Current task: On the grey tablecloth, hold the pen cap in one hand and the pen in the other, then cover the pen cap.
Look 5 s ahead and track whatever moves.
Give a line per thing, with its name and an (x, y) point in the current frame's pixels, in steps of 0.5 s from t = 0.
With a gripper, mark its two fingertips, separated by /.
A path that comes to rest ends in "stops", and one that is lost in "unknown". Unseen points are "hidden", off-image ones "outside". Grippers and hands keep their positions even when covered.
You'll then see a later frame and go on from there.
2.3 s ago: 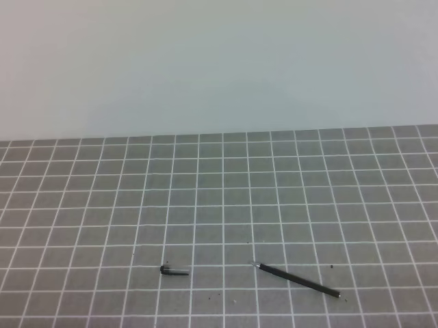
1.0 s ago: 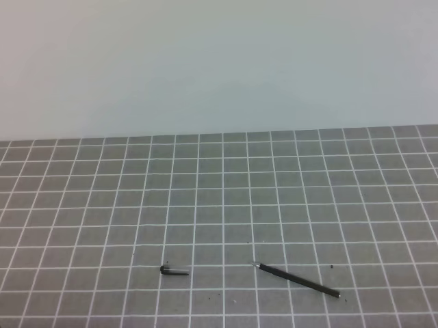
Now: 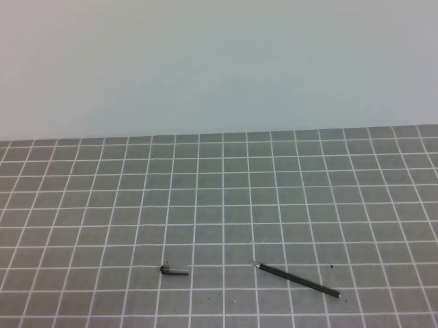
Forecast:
left gripper: outside outside outside (12, 291)/(7, 286) (29, 279)/(23, 271) (47, 266)/(40, 256) (70, 260)/(64, 248) (100, 281)/(103, 262) (85, 299)/(103, 253) (127, 279)/(144, 251) (150, 282)/(165, 259)

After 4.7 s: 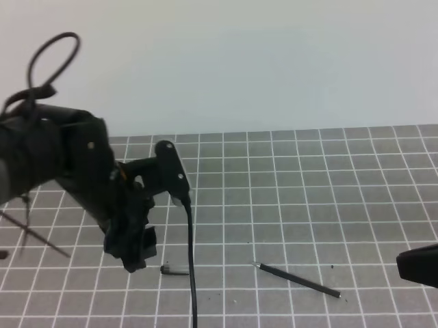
black and clear pen cap: (174, 271) (174, 271) (174, 271) (174, 271) (176, 271) (163, 258) (162, 262) (166, 268) (174, 269) stops
black pen: (296, 279) (296, 279) (296, 279) (296, 279) (296, 279) (296, 279) (296, 279) (296, 279) (296, 279) (306, 274) (316, 269)
left gripper: (137, 269)/(152, 251) (159, 290)/(174, 264) (164, 289)/(178, 262) (165, 292)/(179, 267) (165, 293)/(178, 269) (139, 284)/(159, 260) (134, 290)/(155, 267) (138, 296)/(159, 275) (146, 297)/(167, 277) stops
right gripper: (400, 273)/(398, 258) (400, 273)/(398, 258) (400, 276)/(397, 261) (400, 277)/(397, 262) (401, 278)/(399, 263) (409, 278)/(406, 263) (399, 287)/(383, 261) (377, 300)/(354, 269) (346, 312)/(328, 294) (349, 307)/(334, 285) (353, 303)/(340, 277)

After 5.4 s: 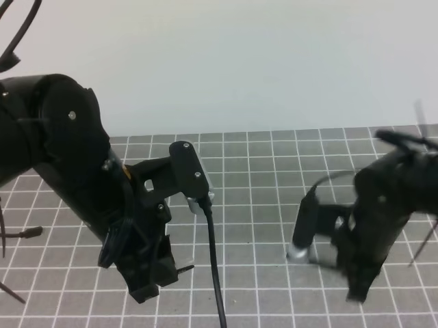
black and clear pen cap: (179, 269) (191, 271) (207, 271) (217, 247) (231, 237) (234, 245) (234, 245) (230, 214) (230, 205) stops
black pen: (324, 265) (318, 177) (359, 214) (387, 204) (356, 199) (332, 189) (301, 179) (292, 172) (296, 166) (302, 159) (300, 161)
left gripper: (150, 297)/(171, 277) (167, 295)/(185, 278) (185, 292)/(201, 280) (195, 271)/(212, 258) (214, 262)/(227, 247) (224, 268)/(232, 252) (223, 268)/(232, 252) (217, 238)/(227, 223) (216, 230)/(227, 214) stops
right gripper: (356, 299)/(344, 270) (383, 251)/(363, 195) (437, 311)/(417, 239) outside (407, 193)/(403, 180) (369, 182)/(367, 168) (334, 171)/(334, 156) (330, 159)/(331, 144) (335, 154)/(336, 139) (341, 149)/(343, 134) (340, 149)/(342, 134)

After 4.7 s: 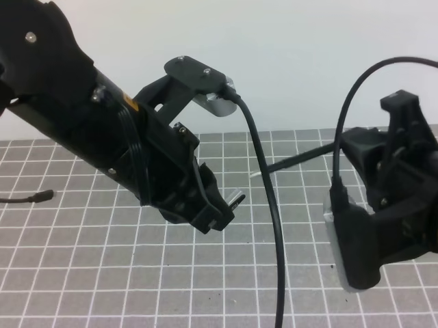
black and clear pen cap: (231, 202) (230, 202) (231, 206) (235, 217) (230, 227) (224, 233) (229, 233) (235, 231) (262, 199) (308, 147) (304, 181)
black pen: (304, 156) (298, 164) (292, 171) (285, 180) (273, 192) (265, 202) (270, 204) (280, 205) (300, 198) (327, 190) (323, 218)
left gripper: (218, 229)/(229, 213) (217, 229)/(228, 213) (216, 234)/(228, 217) (216, 248)/(230, 227) (209, 257)/(225, 237) (202, 263)/(219, 243) (199, 261)/(219, 240) (191, 256)/(216, 232) (172, 239)/(189, 209) (140, 214)/(136, 174) (123, 226)/(123, 177)
right gripper: (344, 148)/(346, 133) (338, 151)/(340, 135) (330, 155)/(332, 139) (318, 162)/(320, 146) (303, 175)/(306, 158) (292, 186)/(295, 169) (298, 189)/(301, 172) (312, 192)/(314, 175) (321, 216)/(328, 191) (319, 262)/(339, 223) (308, 267)/(335, 246)

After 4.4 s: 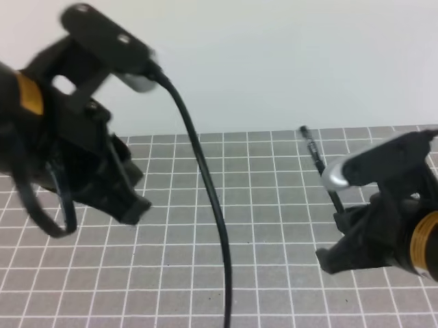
black and clear pen cap: (309, 140) (305, 174) (301, 207) (295, 236) (292, 238) stops
black pen: (328, 184) (324, 212) (320, 240) (314, 266) (311, 270) stops
left gripper: (143, 212)/(139, 174) (127, 224)/(126, 176) (110, 235)/(113, 179) (97, 245)/(102, 181) (112, 261)/(111, 191) (128, 262)/(123, 236) (143, 264)/(138, 254) (136, 258)/(131, 250) (52, 254)/(49, 246) outside outside
right gripper: (322, 261)/(340, 219) (310, 266)/(336, 241) (299, 271)/(331, 264) (291, 275)/(331, 281) (325, 232)/(354, 212) (411, 295)/(418, 236) (436, 317)/(435, 286) (437, 315)/(435, 305) stops

